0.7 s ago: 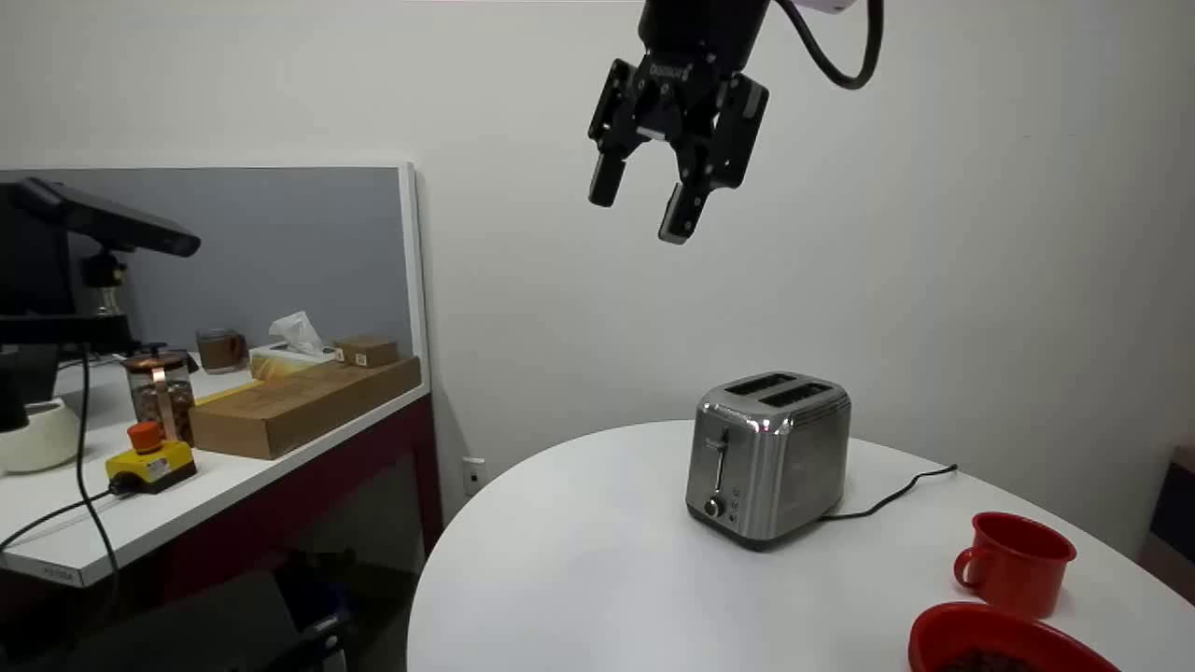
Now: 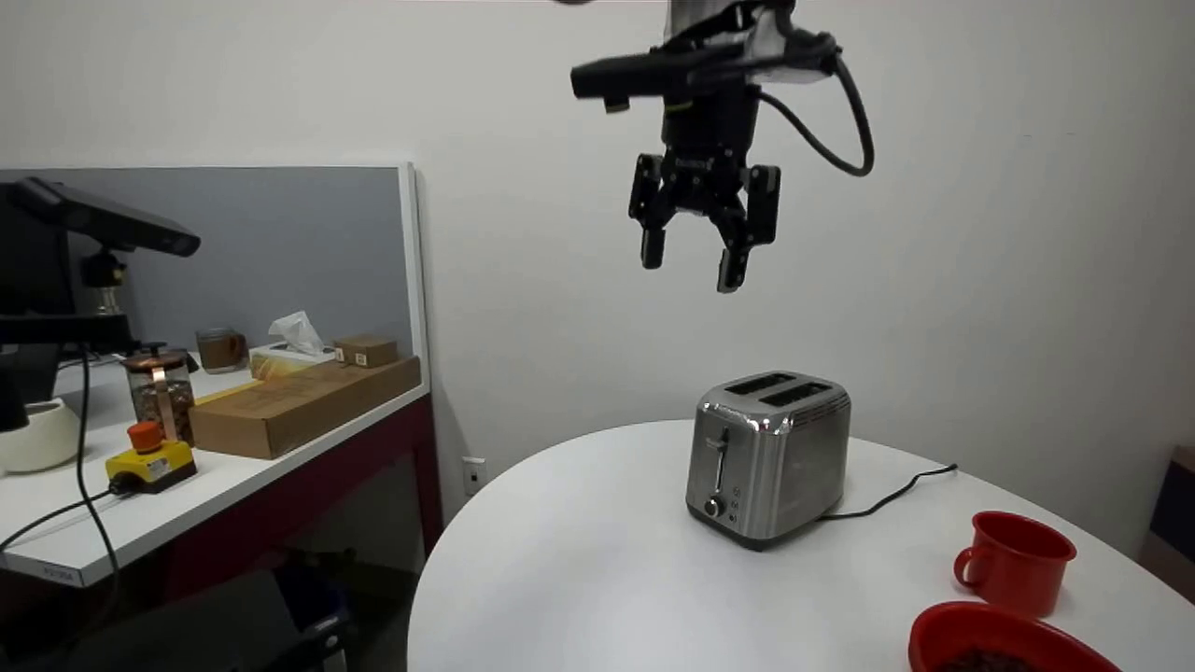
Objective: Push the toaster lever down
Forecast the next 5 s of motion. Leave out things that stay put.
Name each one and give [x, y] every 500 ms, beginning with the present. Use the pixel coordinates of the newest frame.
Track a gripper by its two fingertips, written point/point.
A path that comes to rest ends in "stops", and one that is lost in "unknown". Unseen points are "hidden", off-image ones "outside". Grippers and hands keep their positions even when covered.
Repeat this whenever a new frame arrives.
toaster lever: [715, 442] [715, 442] [715, 442] [715, 442] [715, 442] [715, 460] [714, 476] stops
gripper: [726, 293]/[656, 271] [740, 333]/[701, 329] [754, 379]/[752, 378] [732, 413]/[731, 413] [716, 435]/[715, 434] [719, 455]/[719, 455] [716, 481]/[716, 481] [716, 486]/[716, 486] [720, 475]/[695, 460] [723, 409]/[672, 387] [707, 359]/[643, 344]

